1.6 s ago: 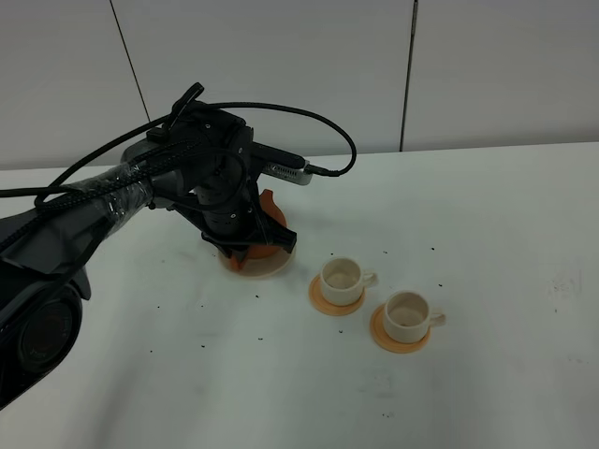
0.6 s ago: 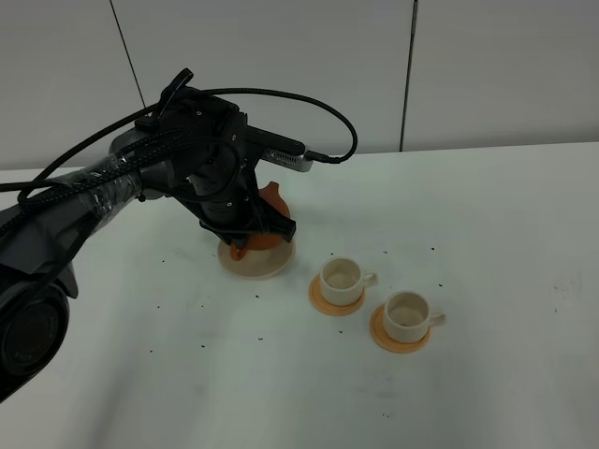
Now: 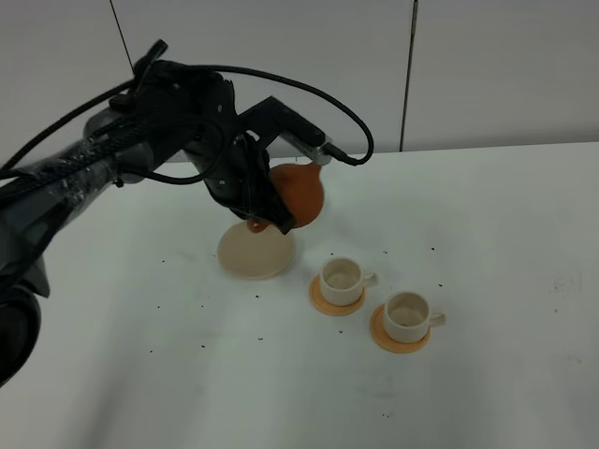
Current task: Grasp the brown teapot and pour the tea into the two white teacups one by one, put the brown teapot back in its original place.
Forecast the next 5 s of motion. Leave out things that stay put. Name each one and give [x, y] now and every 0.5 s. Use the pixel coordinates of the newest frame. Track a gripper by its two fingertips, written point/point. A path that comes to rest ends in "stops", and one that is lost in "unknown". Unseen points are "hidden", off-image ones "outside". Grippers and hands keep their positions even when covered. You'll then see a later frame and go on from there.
brown teapot: [292, 195] [317, 210] [343, 225] [364, 237] [367, 238] [371, 243] [371, 248] [367, 253] [366, 253] stops
black robot gripper: [256, 216]/[266, 224] [279, 222]/[285, 231] [302, 229]/[305, 239] [321, 234]/[321, 245] [324, 234]/[324, 245] [330, 233]/[328, 244] [331, 231]/[328, 242] [331, 227]/[326, 239] [332, 222]/[326, 234] [333, 219]/[327, 230] [333, 216]/[327, 227]

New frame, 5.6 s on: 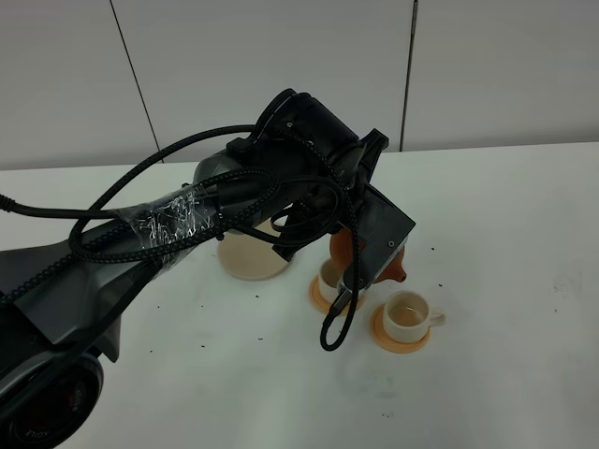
brown teapot: [363, 243] [364, 245] [367, 252] [370, 258] [369, 256] [367, 254] [367, 250] [368, 248] [369, 243] [374, 241] [377, 240]
black robot gripper: [332, 210]/[326, 221] [335, 210]/[328, 221] [339, 216]/[332, 226] [344, 221]/[337, 230] [345, 218]/[337, 228] [344, 216]/[336, 226] [345, 213]/[337, 222] [345, 211]/[338, 220] [347, 206]/[340, 215] [353, 204]/[346, 213] [357, 202]/[349, 212]

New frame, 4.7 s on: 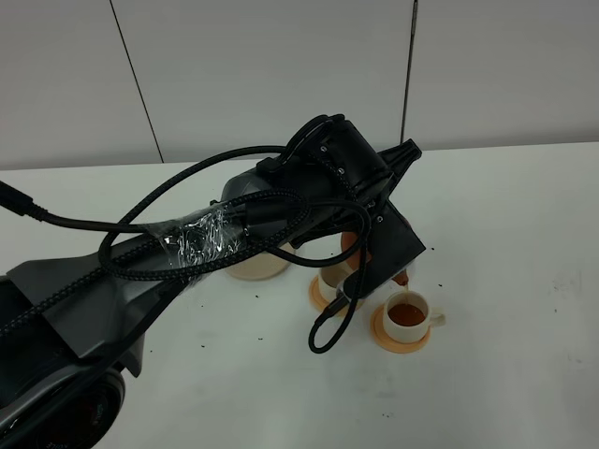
brown teapot: [376, 240] [378, 239] [379, 239] [378, 240] [377, 240] [376, 240] [377, 239] [378, 238] [379, 238] [383, 243] [385, 250]
black robot gripper: [356, 203]/[348, 212] [357, 202]/[350, 211] [358, 201]/[351, 211] [358, 202]/[350, 211] [359, 203]/[350, 211] [359, 203]/[351, 211] [360, 202]/[352, 209] [361, 201]/[353, 208] [362, 200]/[354, 208] [363, 205]/[355, 213] [359, 215]/[352, 224]

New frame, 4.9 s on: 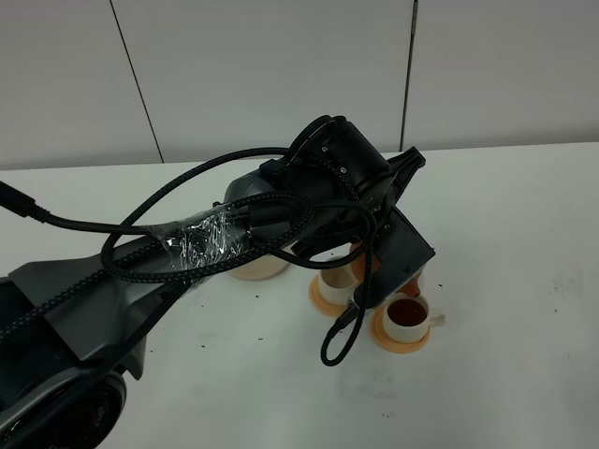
brown teapot: [385, 252] [385, 244] [373, 257] [373, 280] [358, 301] [335, 325] [344, 326] [344, 309] [299, 276] [283, 238] [276, 223]
black robot gripper: [360, 214]/[353, 224] [352, 217]/[347, 227] [335, 252]/[336, 263] [326, 287]/[332, 297] [312, 311]/[319, 320] [292, 336]/[299, 346] [301, 338]/[307, 348] [300, 322]/[306, 332] [255, 289]/[262, 299] [239, 252]/[245, 263] [233, 232]/[237, 244]

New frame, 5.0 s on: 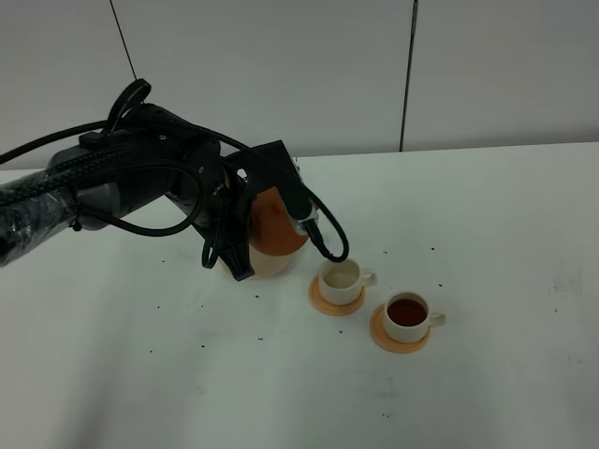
brown teapot: [276, 222] [284, 223] [292, 225] [295, 228] [292, 232] [292, 231] [295, 230] [298, 226] [300, 222] [301, 218] [306, 214]
black robot gripper: [233, 231]/[237, 242] [240, 225]/[242, 236] [248, 218]/[248, 230] [254, 211]/[251, 222] [256, 204]/[251, 215] [261, 198]/[255, 208] [267, 194]/[260, 204] [272, 190]/[265, 199] [277, 185]/[270, 194] [282, 181]/[274, 189] [289, 176]/[280, 185]

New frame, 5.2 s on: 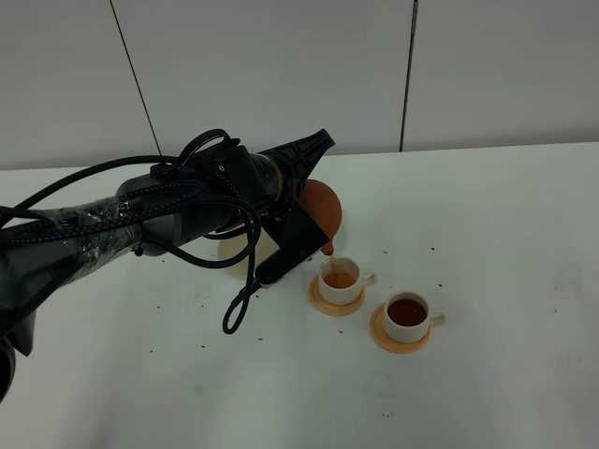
brown teapot: [308, 212] [310, 211] [311, 210] [312, 210] [313, 209] [316, 211] [317, 211] [324, 211] [331, 212] [331, 215] [333, 219]
black robot gripper: [291, 175]/[283, 183] [294, 174]/[285, 182] [297, 173]/[287, 181] [298, 173]/[288, 181] [301, 172]/[292, 180] [306, 175]/[296, 181] [308, 175]/[299, 181] [314, 174]/[305, 181] [322, 175]/[313, 182] [325, 179]/[315, 185] [327, 183]/[317, 189]

